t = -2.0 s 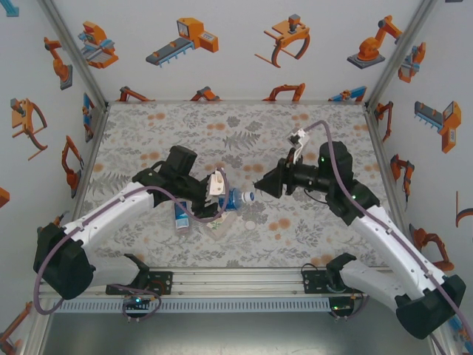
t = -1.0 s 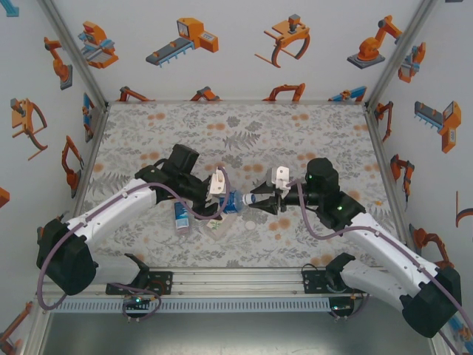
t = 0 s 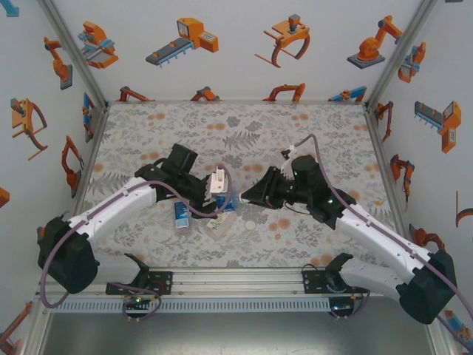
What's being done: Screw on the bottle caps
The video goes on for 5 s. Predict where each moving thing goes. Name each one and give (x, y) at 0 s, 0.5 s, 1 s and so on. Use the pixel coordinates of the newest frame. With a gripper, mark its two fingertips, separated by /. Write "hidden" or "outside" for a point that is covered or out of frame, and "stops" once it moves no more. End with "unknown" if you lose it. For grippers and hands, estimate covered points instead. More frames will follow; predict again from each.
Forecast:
robot's right gripper: (248, 184)/(252, 188) (249, 171)/(258, 177) (247, 183)/(253, 172) (247, 204)/(248, 188) (247, 200)/(247, 190) (246, 186)/(250, 185) (250, 180)/(256, 185) (248, 188)/(255, 176) (247, 204)/(248, 190) stops

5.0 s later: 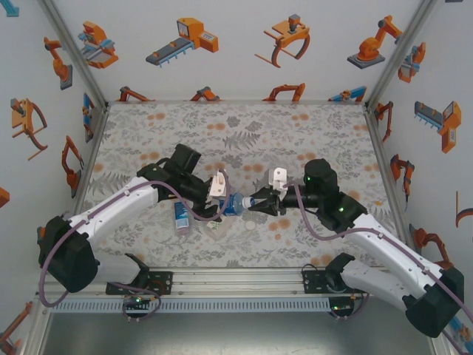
robot's right gripper: (247, 202)/(247, 193) (245, 187)/(249, 185) (247, 182)/(253, 186) (245, 189)/(254, 177) (242, 204)/(245, 188) (242, 205)/(243, 191) (241, 196)/(243, 188) (246, 181)/(250, 184) (248, 174)/(259, 173) (244, 206)/(246, 187) (240, 202)/(241, 189)

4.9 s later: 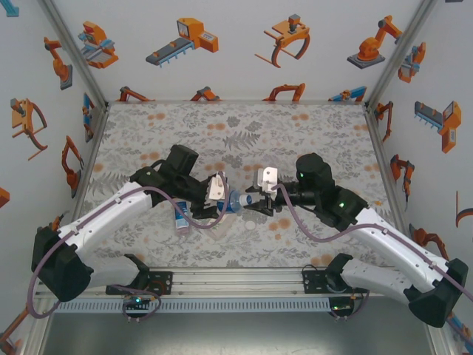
robot's right gripper: (240, 203)/(241, 189) (240, 203)/(241, 189) (241, 201)/(242, 191) (245, 183)/(250, 184) (247, 181)/(252, 186) (245, 188)/(252, 178) (244, 207)/(245, 192) (243, 205)/(243, 195) (244, 192)/(248, 186) (250, 183)/(255, 188) (251, 175)/(259, 183)

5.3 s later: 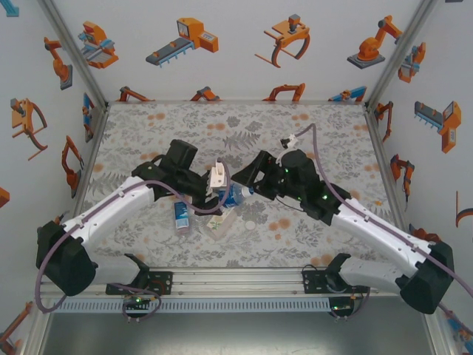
blue-label water bottle: (230, 195) (232, 191) (233, 189) (244, 179) (262, 163) (280, 147) (284, 142) stops
white and blue cap: (248, 191) hidden hidden hidden hidden hidden hidden hidden hidden hidden (287, 131)
robot's left gripper: (231, 192)/(229, 208) (230, 186)/(230, 202) (230, 186)/(230, 200) (227, 173)/(230, 198) (206, 152)/(220, 174) (181, 148)/(200, 158) (179, 151)/(199, 155) (187, 160)/(210, 164) (210, 176)/(232, 183) (223, 192)/(245, 204) (221, 207)/(239, 217)
robot's right gripper: (241, 165)/(254, 174) (230, 169)/(243, 178) (229, 170)/(239, 176) (243, 159)/(255, 164) (272, 135)/(286, 138) (274, 131)/(288, 129) (273, 133)/(290, 131) (275, 123)/(296, 120) (284, 131)/(307, 129) (289, 146)/(312, 146) (288, 153)/(311, 154)

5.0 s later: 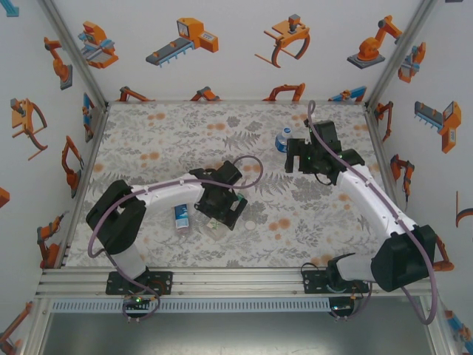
clear green-label bottle: (225, 214) (223, 214) (222, 209) (218, 184) (204, 170) (192, 167) (189, 168) (191, 169) (194, 171) stops
robot's left gripper: (221, 208)/(239, 217) (222, 208)/(237, 216) (221, 205)/(232, 212) (218, 179)/(228, 187) (208, 162)/(217, 171) (190, 159)/(202, 169) (190, 159)/(202, 169) (194, 161)/(205, 171) (197, 163)/(208, 174) stops
robot's right gripper: (288, 153)/(310, 154) (289, 155)/(310, 157) (288, 154)/(308, 157) (272, 169)/(291, 170) (248, 199)/(266, 196) (240, 213)/(256, 210) (242, 214)/(254, 212) (250, 207)/(260, 206) (263, 199)/(273, 199) (261, 200)/(273, 199) (259, 198)/(271, 197)

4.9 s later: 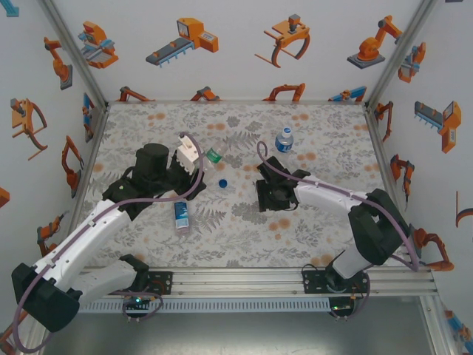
clear green-label bottle: (197, 173) (197, 174) (197, 174) (198, 175) (199, 176) (200, 176) (201, 178) (204, 180) stops
robot's left gripper: (199, 165)/(209, 175) (200, 165)/(210, 176) (200, 166)/(210, 176) (200, 167)/(210, 177) (201, 167)/(210, 178) (201, 168)/(211, 179) (204, 170)/(213, 181) (206, 172)/(215, 183) stops
robot's right gripper: (260, 198)/(272, 198) (258, 198)/(271, 197) (258, 199)/(271, 198) (258, 201)/(271, 200) (258, 200)/(263, 200) (255, 201)/(259, 203) (265, 202)/(274, 206) (256, 200)/(270, 200) (250, 205)/(263, 204) stops

